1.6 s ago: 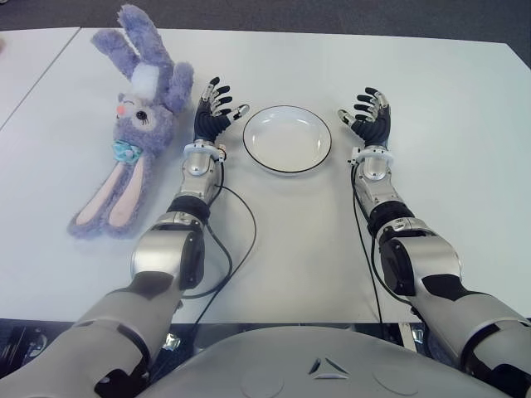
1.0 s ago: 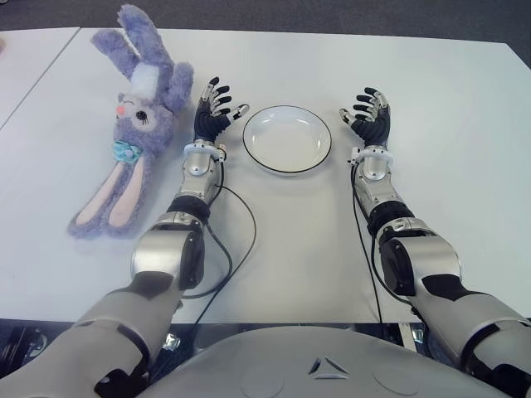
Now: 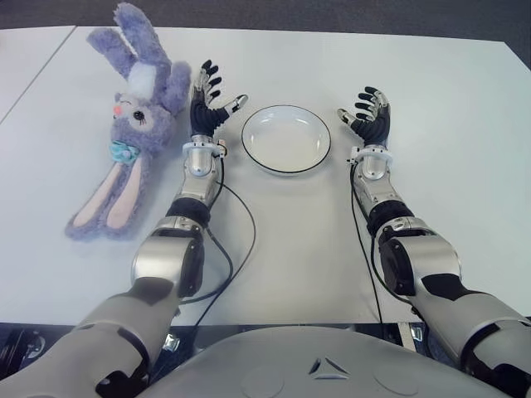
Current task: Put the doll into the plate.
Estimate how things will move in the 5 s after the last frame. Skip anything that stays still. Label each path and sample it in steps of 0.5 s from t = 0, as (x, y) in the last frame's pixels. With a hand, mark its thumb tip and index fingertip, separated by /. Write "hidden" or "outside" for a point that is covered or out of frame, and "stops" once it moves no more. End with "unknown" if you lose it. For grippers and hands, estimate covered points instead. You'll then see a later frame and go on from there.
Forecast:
left robot hand: (246, 97)/(210, 61) (250, 97)/(213, 48) (253, 97)/(216, 35) (238, 85)/(195, 21) (210, 64)/(158, 4) (188, 69)/(138, 3) (183, 90)/(142, 13) (186, 126)/(155, 60) (183, 140)/(159, 77) (181, 154)/(162, 95) (178, 164)/(163, 108)
right robot hand: (339, 110)/(366, 89) (339, 108)/(366, 86) (340, 106)/(365, 84) (340, 105)/(365, 84) (341, 105)/(365, 84) (342, 104)/(365, 84) (344, 104)/(365, 84) (344, 103)/(365, 84) (348, 104)/(365, 84) (352, 105)/(366, 84) (357, 106)/(366, 85)

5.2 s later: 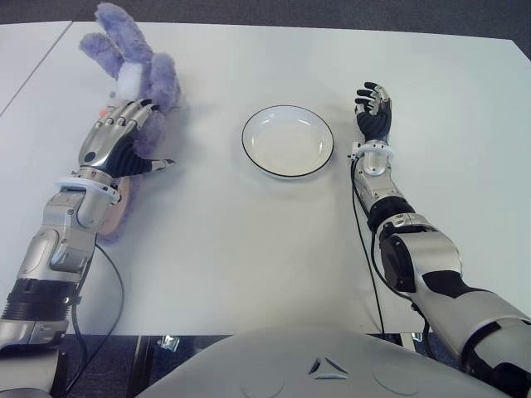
purple plush rabbit doll: (126, 121) (112, 119) (115, 114) (114, 113) (115, 110) (120, 99) (125, 88) (133, 84) (143, 80) (152, 78) (162, 77)
left robot hand: (174, 162)/(158, 107) (148, 150)/(120, 97) (140, 146)/(108, 88) (136, 140)/(94, 79) (134, 134)/(89, 74) (148, 125)/(109, 84) (157, 105)/(118, 80) (163, 98)/(124, 76) (169, 94)/(131, 73) (175, 95)/(146, 73) (179, 98)/(163, 73)
right robot hand: (358, 105)/(365, 85) (362, 105)/(366, 85) (363, 105)/(366, 85) (364, 105)/(365, 86) (365, 106)/(365, 88) (367, 105)/(366, 87) (369, 104)/(367, 88) stops

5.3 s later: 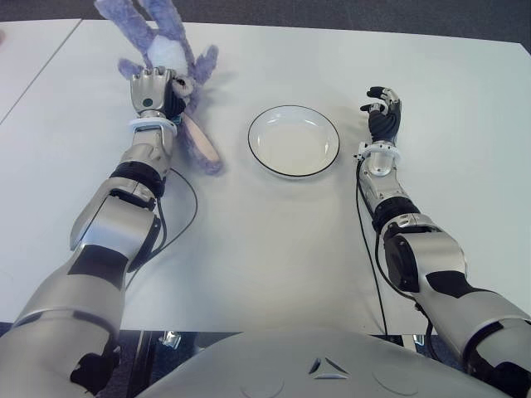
purple plush rabbit doll: (168, 76) (177, 75) (190, 74) (201, 76) (207, 71) (209, 64) (208, 61) (231, 67) (264, 85) (284, 99) (285, 111)
left robot hand: (182, 101)/(173, 73) (192, 99)/(187, 74) (206, 93)/(202, 74) (213, 93)/(212, 76) (214, 92)/(218, 69) (213, 90)/(222, 59) (213, 87)/(222, 55) (232, 93)/(245, 59) (256, 111)/(274, 79) (269, 126)/(290, 96) (270, 137)/(290, 110)

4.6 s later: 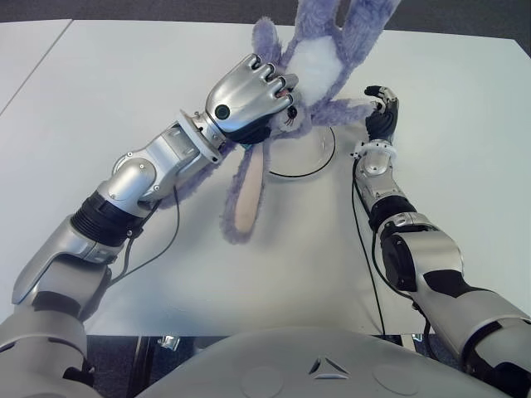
purple plush rabbit doll: (288, 102) (284, 114) (280, 125) (274, 125) (273, 123) (272, 122) (270, 121) (268, 120) (267, 118) (269, 113) (267, 109)
left robot hand: (271, 129)/(293, 99) (269, 139)/(289, 112) (267, 149)/(285, 125) (264, 150)/(280, 125) (262, 151)/(277, 124) (263, 153)/(276, 123) (268, 156)/(275, 119) (273, 159)/(274, 115) (275, 160)/(276, 109) (273, 159)/(281, 101) (266, 157)/(278, 96)

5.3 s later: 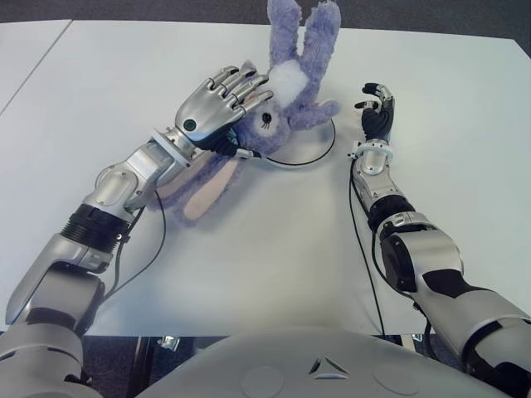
left robot hand: (261, 156)/(272, 95) (256, 153)/(270, 90) (245, 147)/(259, 79) (219, 133)/(232, 57) (193, 112)/(187, 36) (167, 91)/(143, 15) (162, 82)/(130, 14) (188, 93)/(164, 42) (214, 104)/(199, 71) (223, 104)/(209, 80) (217, 98)/(201, 75)

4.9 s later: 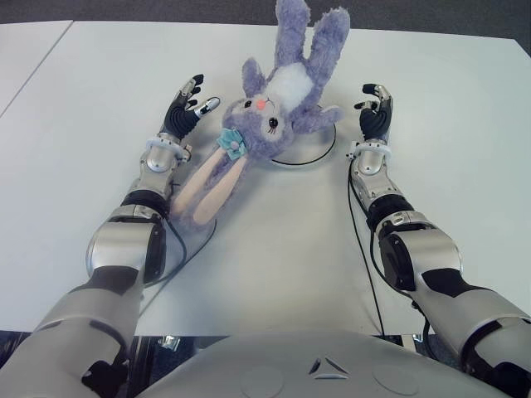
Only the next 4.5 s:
left robot hand: (218, 99)/(202, 76) (212, 91)/(194, 69) (207, 85)/(185, 66) (213, 85)/(189, 70) (216, 85)/(191, 70) (218, 86)/(192, 70) (221, 87)/(194, 71) stops
right robot hand: (365, 103)/(363, 86) (368, 104)/(367, 87) (370, 104)/(368, 88) (371, 104)/(370, 88) (372, 104)/(370, 88) (371, 104)/(371, 87) (367, 106)/(374, 85) (355, 108)/(375, 83) (349, 112)/(379, 81) (347, 115)/(382, 80)

